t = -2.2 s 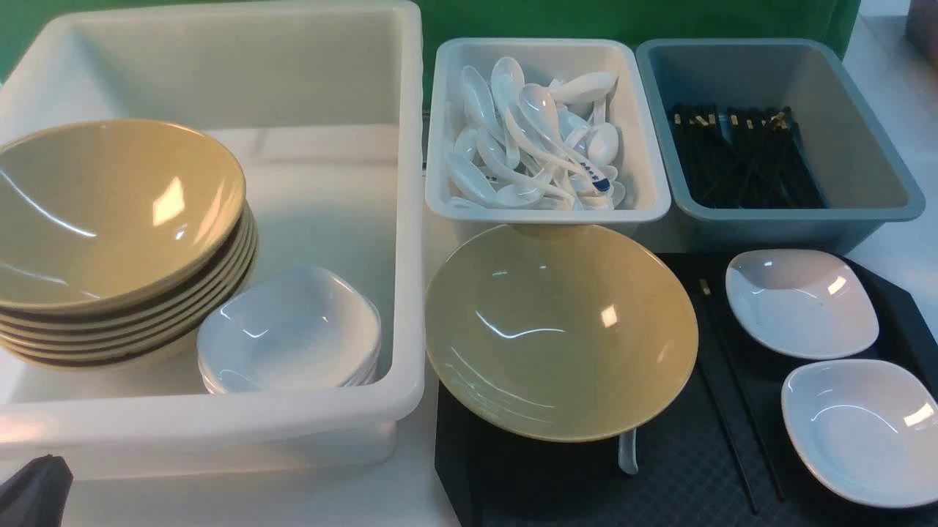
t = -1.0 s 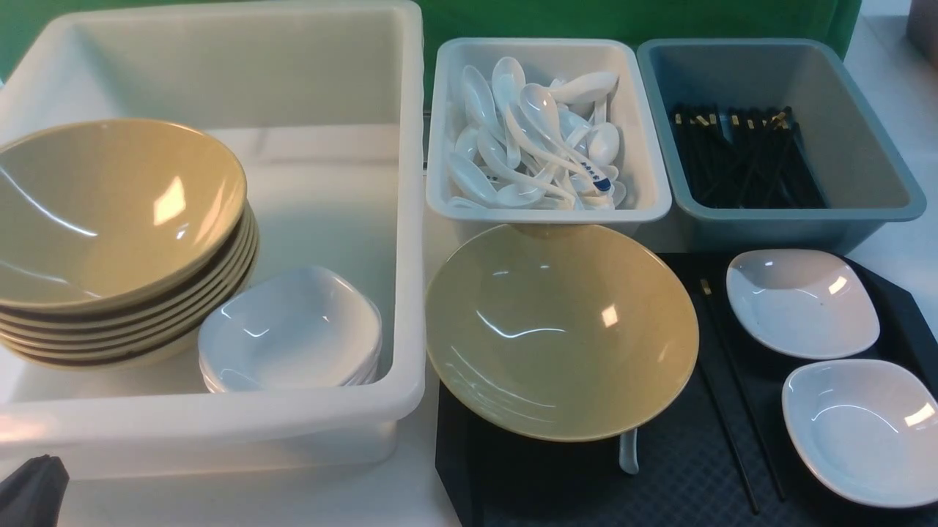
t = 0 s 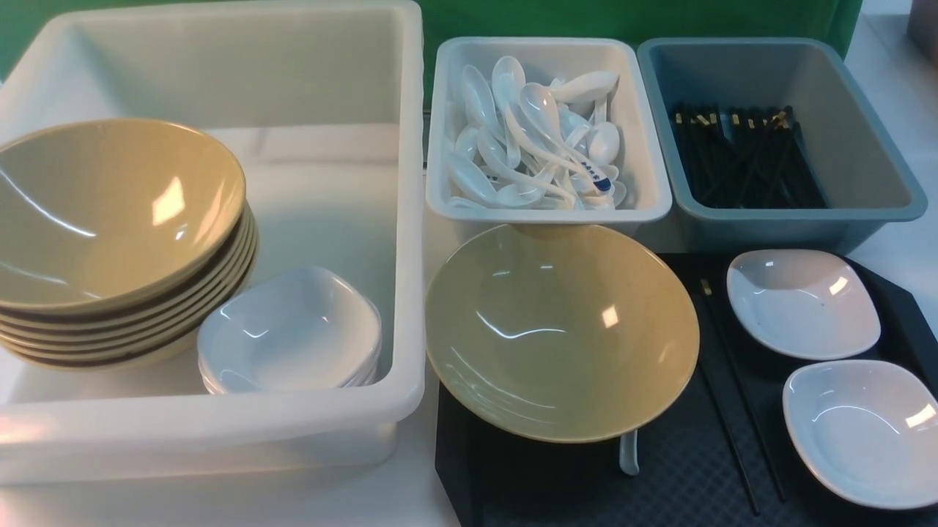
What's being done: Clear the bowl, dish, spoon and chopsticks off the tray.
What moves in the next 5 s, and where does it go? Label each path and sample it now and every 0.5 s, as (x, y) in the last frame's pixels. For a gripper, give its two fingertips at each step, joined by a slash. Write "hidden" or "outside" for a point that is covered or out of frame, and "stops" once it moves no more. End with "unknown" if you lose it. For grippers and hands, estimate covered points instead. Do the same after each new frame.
large tan bowl: (561, 332) (561, 332) (561, 332) (561, 332) (593, 345) (618, 348) (639, 347) (660, 346) (321, 150) (106, 119) (91, 185)
white soup spoon: (627, 385) (627, 385) (627, 385) (627, 385) (643, 386) hidden hidden hidden (682, 375) stops
robot's left gripper: outside outside (457, 210)/(457, 210) (610, 337)/(610, 337) (717, 376)/(719, 378) (512, 240)/(557, 277) (515, 293)/(558, 321) (587, 289)/(588, 290) outside outside outside

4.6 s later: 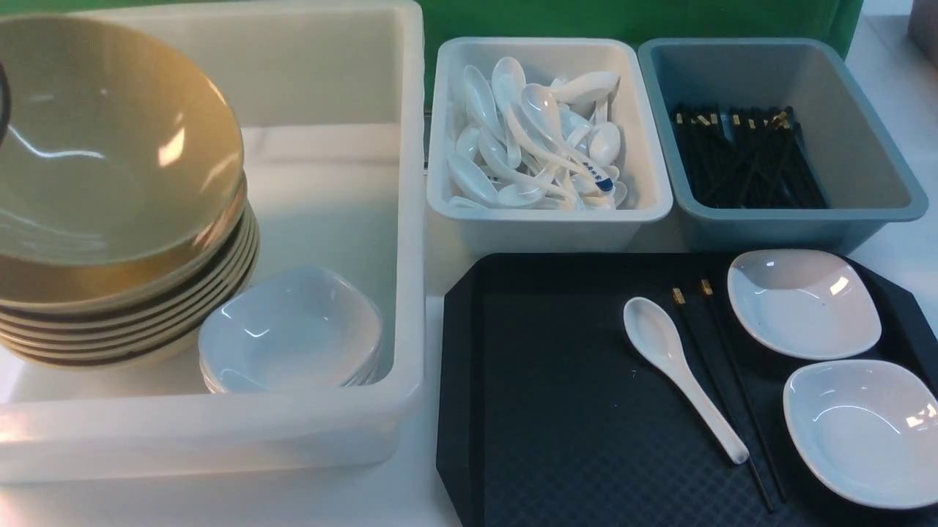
large tan bowl: (91, 141) (91, 196) (103, 202) stops
white soup spoon: (682, 375) (682, 375) (682, 375) (682, 375) (680, 373) (685, 367) (640, 170) (560, 105) (522, 155) stops
robot's left gripper: outside outside outside (197, 303)/(198, 303) (185, 436)/(186, 437) (186, 419)/(187, 419) (184, 413)/(185, 413) (192, 432)/(193, 433) (204, 422)/(205, 422) stops
robot's right gripper: outside outside (912, 415)/(927, 409) (708, 381)/(750, 352) (649, 379)/(685, 356) (674, 378)/(683, 371) (604, 162)/(613, 155) (595, 67)/(639, 49) (822, 264)/(850, 257) (770, 394)/(773, 392) (844, 367)/(891, 356)

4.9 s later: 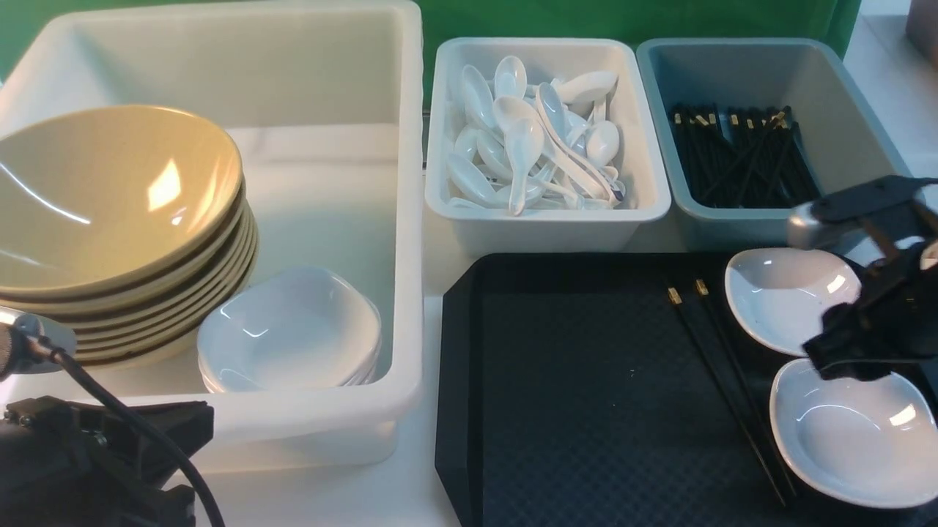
small white dish: (854, 432) (839, 412) (824, 392) (736, 347) (356, 201) (283, 304) (284, 331) stops
small white dish: (802, 303) (802, 303) (802, 303) (802, 303) (802, 303) (802, 303) (802, 303) (788, 323) (784, 329) (759, 273) (510, 297)
black chopstick with gold band: (725, 392) (715, 393) (705, 394) (696, 395) stops
robot's left gripper: (204, 419)/(205, 419) (207, 425)/(207, 425) (206, 423)/(207, 423) (203, 414)/(204, 415) (166, 397)/(166, 397) (131, 400)/(132, 401) (129, 398)/(130, 398) (126, 396)/(127, 396) (121, 391)/(121, 391) (120, 390)/(120, 390) (108, 380)/(109, 381)
robot's right gripper: (814, 367)/(851, 355) (866, 406)/(919, 402) (836, 407)/(856, 406) (849, 257)/(856, 256) (396, 156)/(403, 151) (347, 225)/(380, 195) (804, 262)/(808, 260) (761, 353)/(764, 352) (817, 333)/(859, 332) (841, 291)/(847, 290) (388, 184)/(396, 179)

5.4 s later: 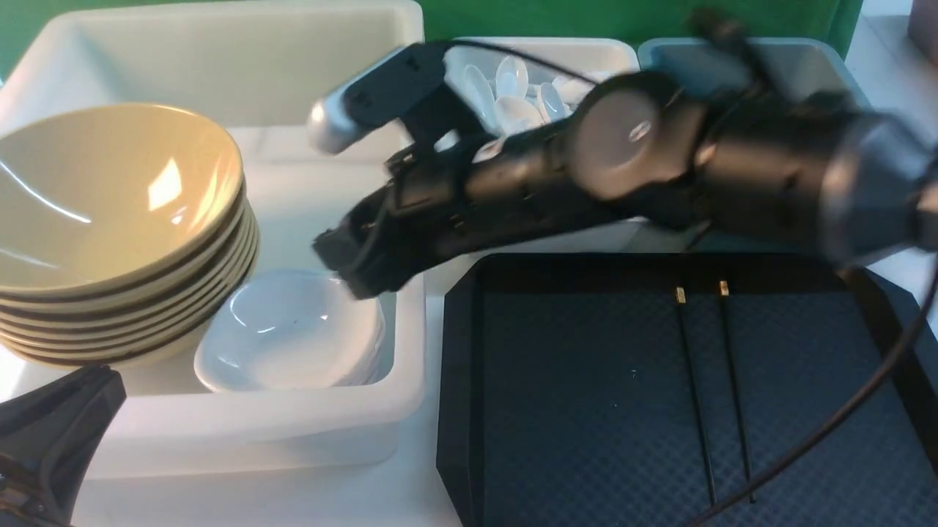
black chopstick with gold band: (696, 395) (690, 395) (678, 394) (652, 394) (660, 411) (687, 430) (686, 430) (720, 254) (749, 100) (728, 157) (728, 157)
black chopstick with gold band: (734, 385) (720, 385) (693, 385) (657, 389) (671, 390) (719, 379) (730, 373) (730, 373) (730, 373) (728, 375) (721, 348)
robot's right gripper: (327, 250)/(365, 220) (717, 357)/(773, 340) (681, 376)/(736, 377) (640, 415)/(670, 391) (688, 427)/(695, 419) (708, 376)/(714, 372) (650, 415)/(665, 403) (703, 180)/(709, 175) (752, 64)/(787, 60) (688, 328)/(718, 310) (673, 355)/(678, 351)

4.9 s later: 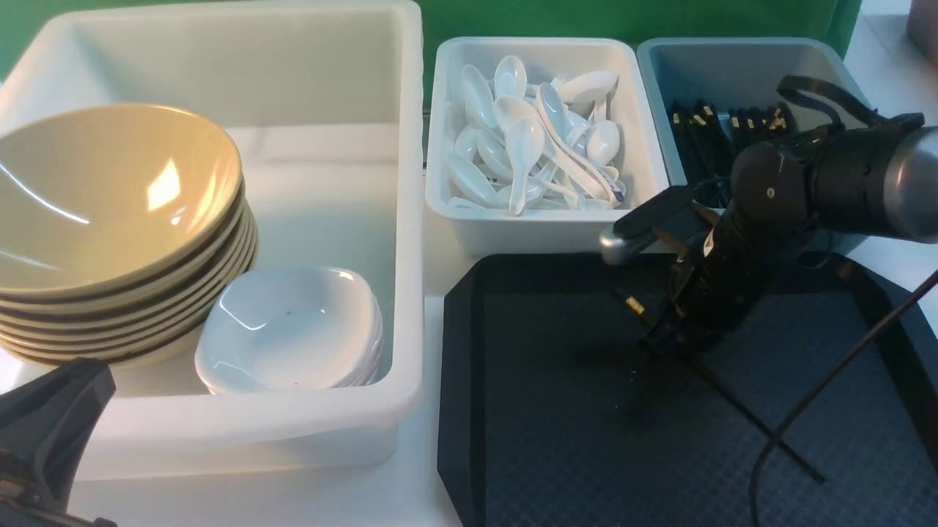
black chopstick with gold band: (718, 385) (736, 165) stops
robot's left gripper: (100, 374)/(101, 374) (95, 370)/(96, 370) (93, 367)/(93, 368) (100, 374)/(100, 374) (102, 376)/(102, 376) (110, 384)/(110, 385) (116, 391)/(117, 391) (121, 397)/(122, 397) (18, 432)/(19, 432) (76, 478)/(76, 478) (76, 477)/(77, 477)
robot's right gripper: (676, 350)/(683, 345) (721, 23)/(730, 17) outside outside (867, 446)/(871, 444) outside outside stops

